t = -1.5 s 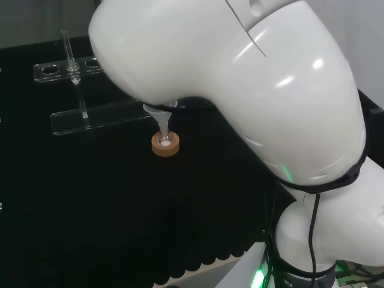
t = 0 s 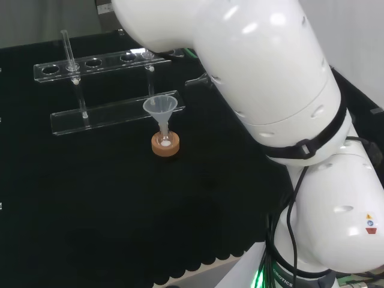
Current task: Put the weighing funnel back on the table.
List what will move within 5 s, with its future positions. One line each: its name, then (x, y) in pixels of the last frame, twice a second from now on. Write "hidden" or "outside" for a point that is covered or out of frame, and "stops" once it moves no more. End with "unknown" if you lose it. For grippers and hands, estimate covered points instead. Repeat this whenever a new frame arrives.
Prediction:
glass weighing funnel: (206, 79) (205, 89) (204, 98) (204, 106) (205, 113) (203, 115) (202, 117) (200, 119) hidden hidden hidden
robot's hand: (215, 77) (215, 86) (211, 97) (213, 105) (213, 111) (211, 115) (210, 117) (207, 118) (206, 118) (205, 111) (206, 95)

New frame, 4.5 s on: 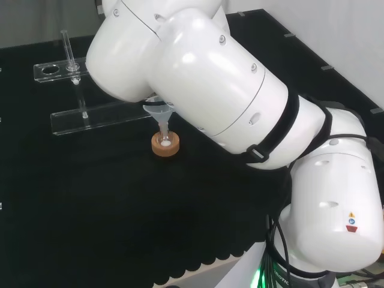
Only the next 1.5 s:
robot's hand: (205, 111) (206, 95) (209, 77) (207, 65)

